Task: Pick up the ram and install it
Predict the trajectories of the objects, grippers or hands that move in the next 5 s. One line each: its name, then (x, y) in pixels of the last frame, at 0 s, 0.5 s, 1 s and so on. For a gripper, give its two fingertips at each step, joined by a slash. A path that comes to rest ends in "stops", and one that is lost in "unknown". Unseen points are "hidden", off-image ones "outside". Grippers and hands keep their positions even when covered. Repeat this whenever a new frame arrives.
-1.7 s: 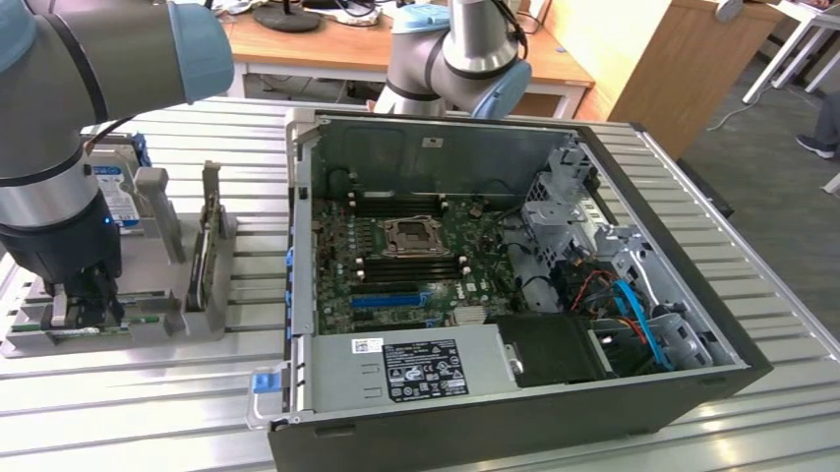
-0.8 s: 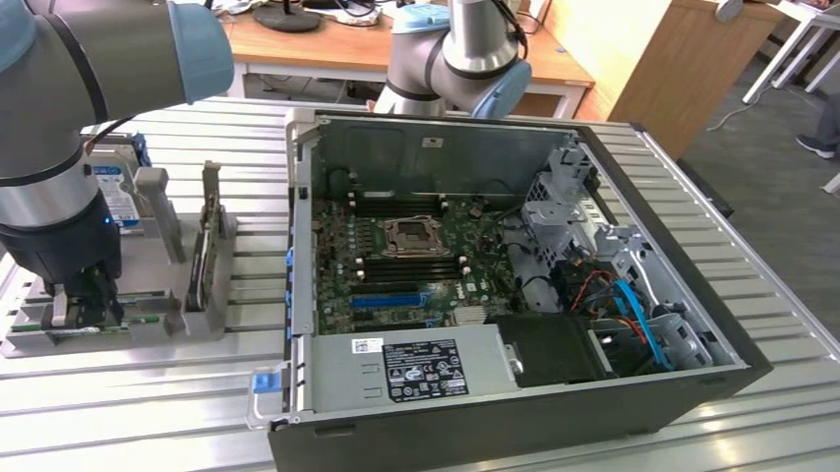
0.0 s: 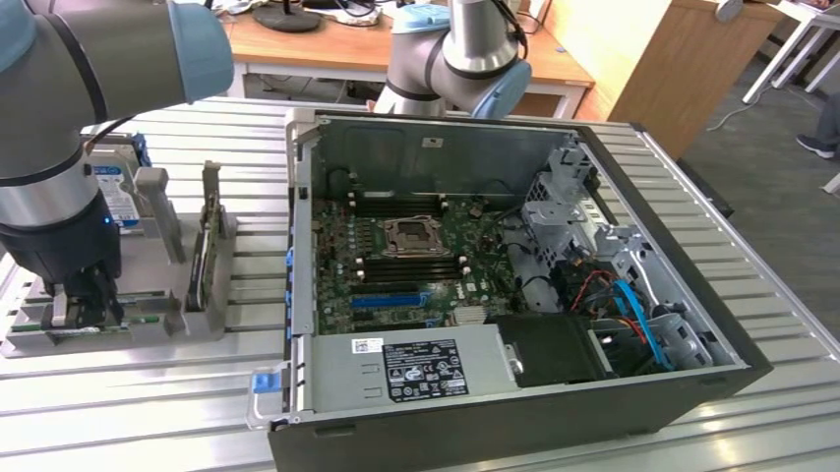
green RAM stick: (85, 324) (84, 322) (81, 317) (76, 311) (70, 303) (63, 293) (56, 283) (49, 272) (41, 259) (33, 246) (25, 233)
black robot gripper: (110, 324)/(113, 320) (109, 321)/(112, 317) (106, 316)/(109, 312) (100, 309)/(103, 305) (93, 301)/(97, 297) (87, 292)/(91, 288) (80, 283)/(84, 279) (72, 271)/(76, 267) (64, 258)/(68, 254) (55, 245)/(60, 241) (47, 232)/(52, 228)

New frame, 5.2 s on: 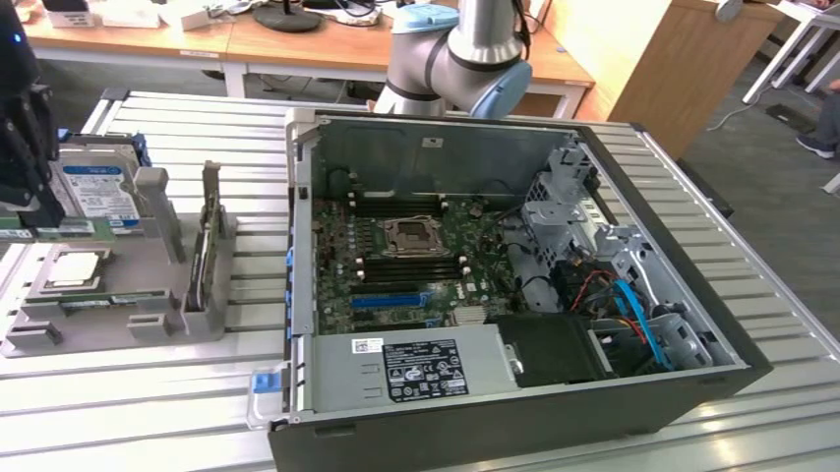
green RAM stick: (22, 228) (14, 217) (7, 205) (0, 194) (0, 184) (0, 176) (0, 170) (0, 170) stops
black robot gripper: (43, 227)/(49, 223) (34, 215)/(40, 211) (26, 203)/(31, 199) (17, 191)/(22, 187) (11, 180)/(16, 176) (6, 173)/(11, 169) (3, 168)/(8, 164) (2, 166)/(8, 162) (2, 163)/(6, 159) (5, 163)/(10, 159) (15, 163)/(20, 159)

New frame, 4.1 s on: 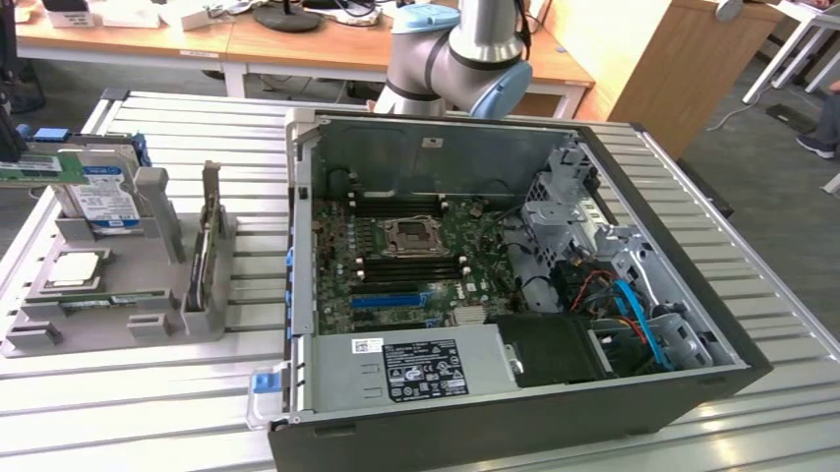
green RAM stick: (0, 167) (0, 166) (9, 165) (31, 166) (53, 167) (76, 168) (103, 168) (128, 168) (150, 169) (171, 169) (194, 170)
black robot gripper: (1, 163)/(5, 159) (6, 163)/(11, 159) (20, 163)/(26, 159) (48, 163)/(53, 159) (77, 163)/(81, 160) (105, 164)/(109, 160) (134, 165)/(138, 161) (160, 165)/(164, 161) (183, 165)/(186, 161) (204, 165)/(206, 161) (224, 166)/(226, 162)

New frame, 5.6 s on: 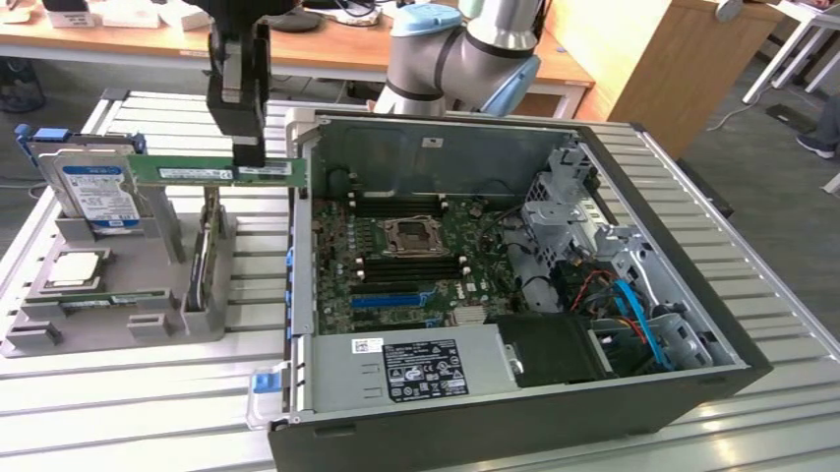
green RAM stick: (219, 170) (240, 171) (261, 172) (282, 172) (303, 172) (323, 173) (343, 173) (361, 173) (380, 174) (398, 174) (414, 174)
black robot gripper: (249, 167)/(251, 163) (270, 167)/(271, 163) (291, 168)/(293, 164) (314, 168)/(315, 164) (334, 169)/(335, 165) (354, 169)/(354, 165) (374, 169)/(374, 165) (393, 170)/(393, 166) (411, 170)/(411, 167) (428, 171)/(428, 167) (445, 171)/(445, 168)

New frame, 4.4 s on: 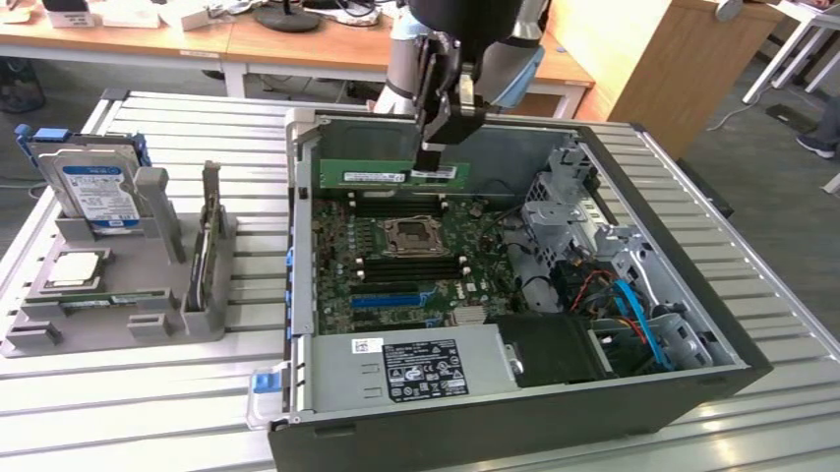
green RAM stick: (395, 174) (411, 174) (423, 174) (430, 174) (437, 174) (445, 174) (445, 171) (444, 166) (442, 162) stops
black robot gripper: (425, 170)/(425, 167) (442, 171)/(442, 167) (454, 172)/(454, 168) (462, 171)/(461, 167) (469, 171)/(468, 167) (476, 171)/(475, 167) (476, 167)/(474, 163) (473, 162)/(472, 158) (471, 158)/(469, 154) stops

